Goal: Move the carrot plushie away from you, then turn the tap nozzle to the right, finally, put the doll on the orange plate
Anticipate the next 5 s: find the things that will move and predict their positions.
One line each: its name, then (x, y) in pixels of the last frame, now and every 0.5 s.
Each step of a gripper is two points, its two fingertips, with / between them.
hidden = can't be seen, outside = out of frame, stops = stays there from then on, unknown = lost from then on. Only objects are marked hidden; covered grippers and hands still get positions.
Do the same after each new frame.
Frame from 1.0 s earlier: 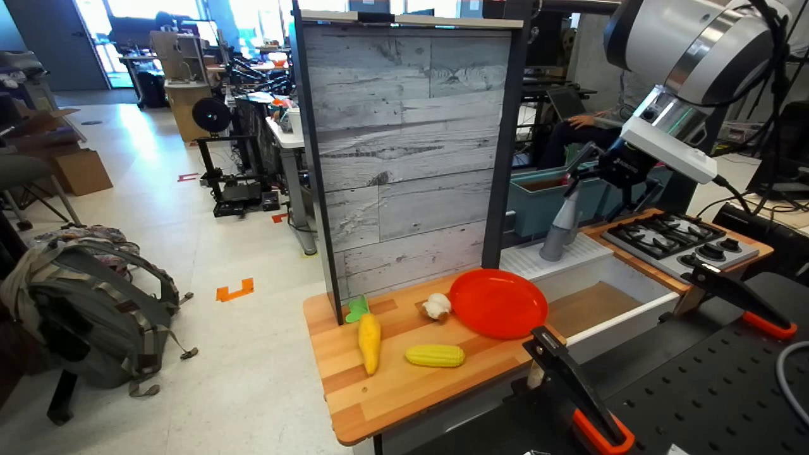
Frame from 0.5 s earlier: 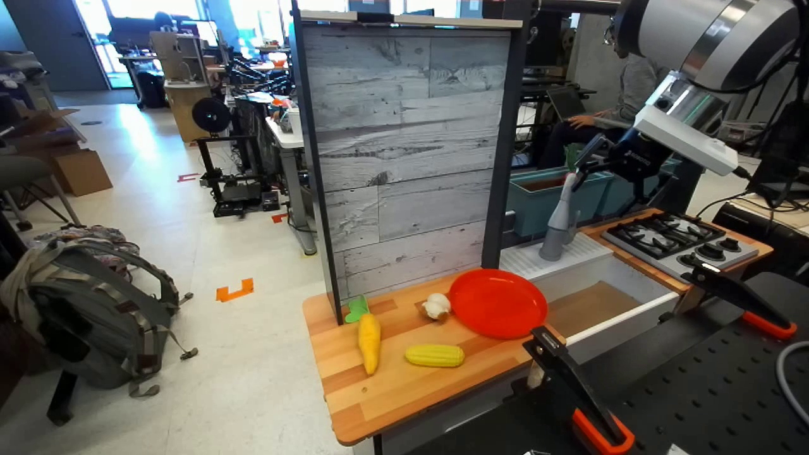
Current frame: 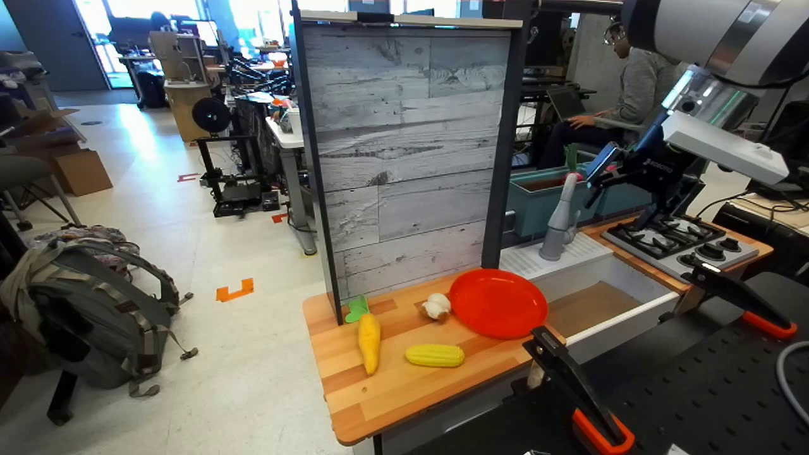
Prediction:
orange plate: (498, 303) (498, 303) (498, 303) (498, 303) (498, 303) (498, 303) (498, 303) (498, 303) (497, 303) (486, 302) (481, 302)
gripper: (635, 227)/(587, 209) (582, 229)/(533, 215) (521, 261)/(470, 252) (463, 277)/(413, 269) (452, 291)/(404, 287) (450, 294)/(407, 291) (431, 294)/(414, 293) (436, 297)/(419, 297) (448, 299)/(410, 300) (433, 300)/(420, 300) (429, 299)/(423, 299)

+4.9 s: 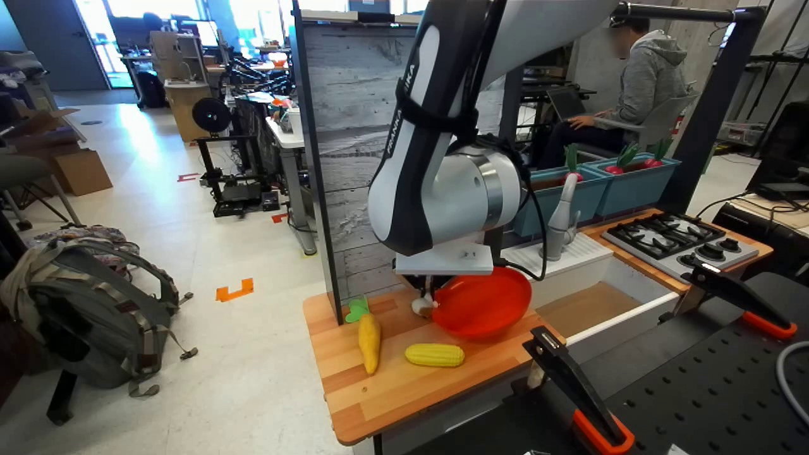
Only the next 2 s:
small white plush doll: (423, 306) (424, 295) (449, 281) (468, 295) (479, 303)
gripper: (429, 299)/(423, 299) (428, 287)/(422, 287) (454, 275)/(448, 275) (486, 294)/(475, 293) (501, 295)/(464, 291)

